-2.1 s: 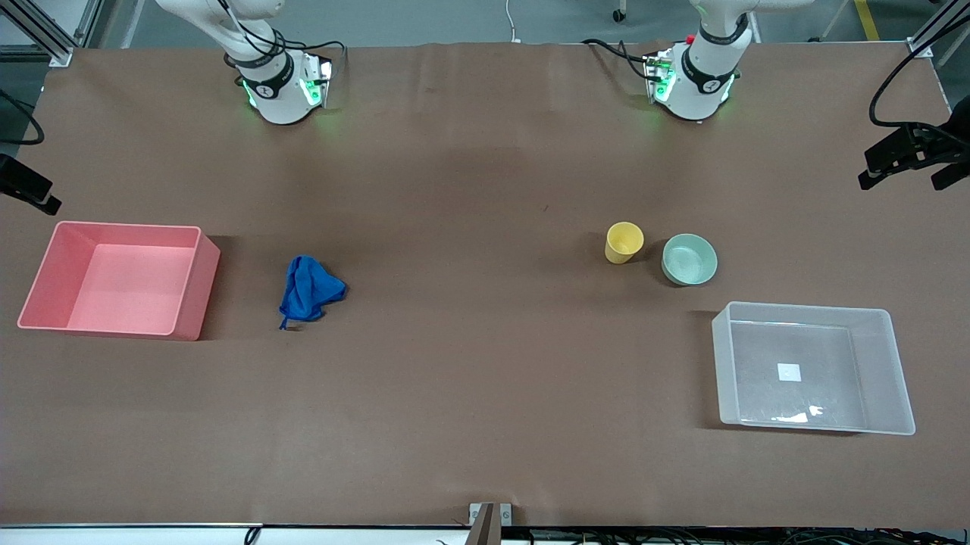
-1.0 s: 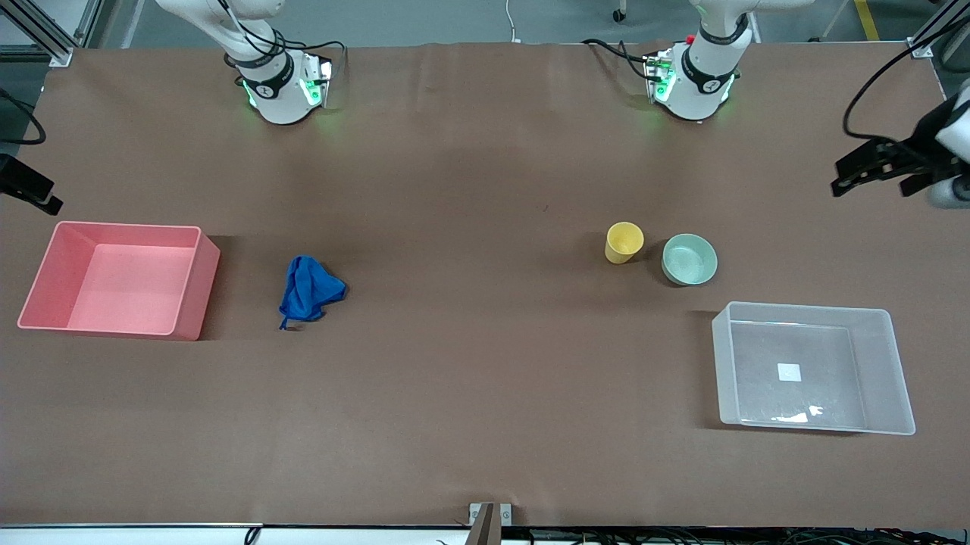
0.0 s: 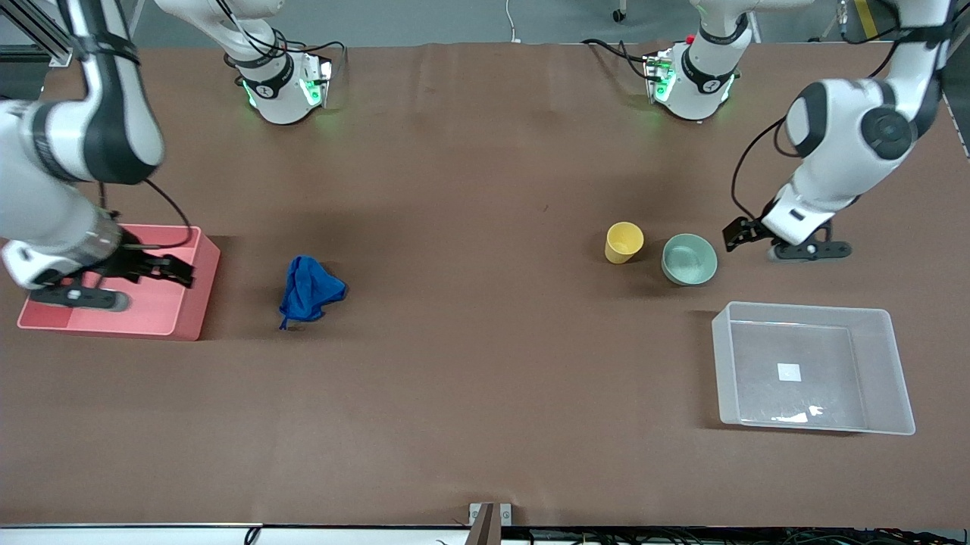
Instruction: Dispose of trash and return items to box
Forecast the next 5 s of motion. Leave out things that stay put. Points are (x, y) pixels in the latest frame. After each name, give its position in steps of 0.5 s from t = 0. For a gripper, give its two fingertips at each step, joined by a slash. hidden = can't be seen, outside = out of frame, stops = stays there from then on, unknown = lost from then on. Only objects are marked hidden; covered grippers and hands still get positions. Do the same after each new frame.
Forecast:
blue cloth: (311, 289) (311, 289) (311, 289) (313, 290) (243, 278) (143, 260) (126, 256) (139, 266) (152, 276) stops
mint green bowl: (690, 259) (690, 259) (691, 259) (693, 258) (734, 283) (790, 319) (793, 357) (780, 366) stops
robot's left gripper: (728, 248)/(769, 247) (703, 266)/(739, 265) (699, 265)/(718, 265) (709, 266)/(711, 266) (745, 263)/(746, 263) (817, 313)/(820, 313) (812, 359)/(814, 359) (799, 367)/(801, 367) (795, 370)/(806, 369) (834, 383)/(878, 379) (791, 279)/(841, 282)
robot's right gripper: (143, 279)/(191, 283) (246, 287)/(288, 290) (282, 290)/(318, 291) (300, 287)/(308, 287) (275, 285)/(277, 286) (131, 259)/(134, 259) (114, 257)/(117, 257) (119, 261)/(122, 261) (118, 274)/(142, 271) (49, 273)/(100, 269) (26, 228)/(86, 230)

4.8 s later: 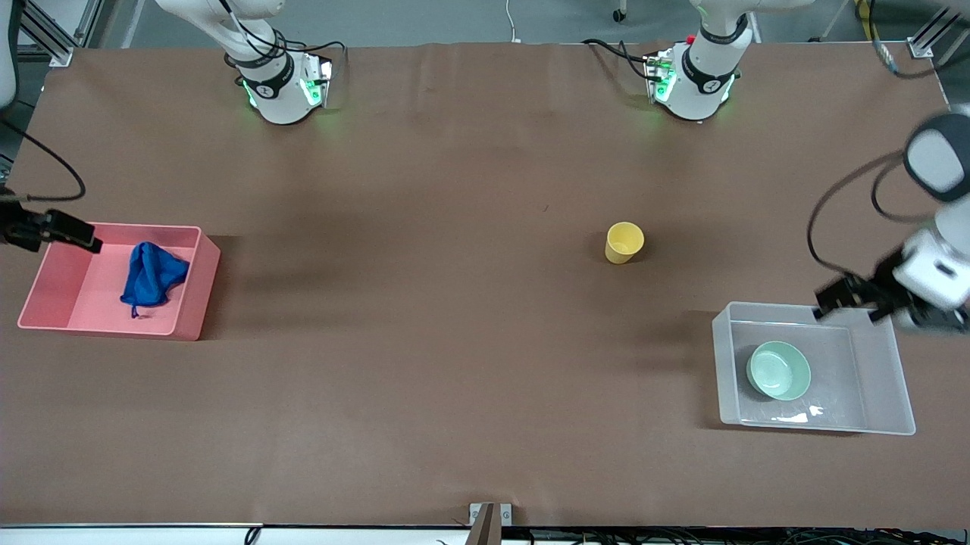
yellow cup: (623, 242) (623, 242) (623, 242) (623, 242) (623, 242) (640, 243) (734, 263) (815, 341) (811, 357) (797, 354) (790, 353)
robot's left gripper: (819, 318)/(870, 320) (722, 224)/(769, 230) (671, 215)/(713, 221) (637, 231)/(673, 237) (622, 238)/(646, 241) (639, 242)/(640, 242) (752, 263)/(753, 263) (833, 342)/(835, 342) (827, 360)/(828, 360) (813, 353)/(815, 353) (802, 355)/(819, 355)
robot's right gripper: (39, 247)/(96, 248) (5, 190)/(66, 198) stops

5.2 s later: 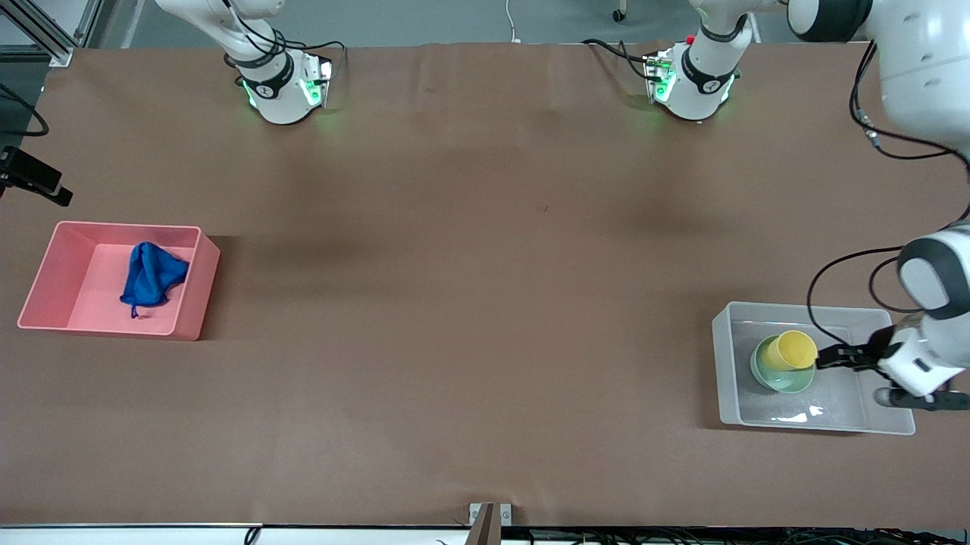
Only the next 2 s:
robot's left gripper: (821, 365)/(854, 367) (881, 322)/(944, 323) (903, 189)/outside (915, 160)/outside (898, 174)/(968, 177)

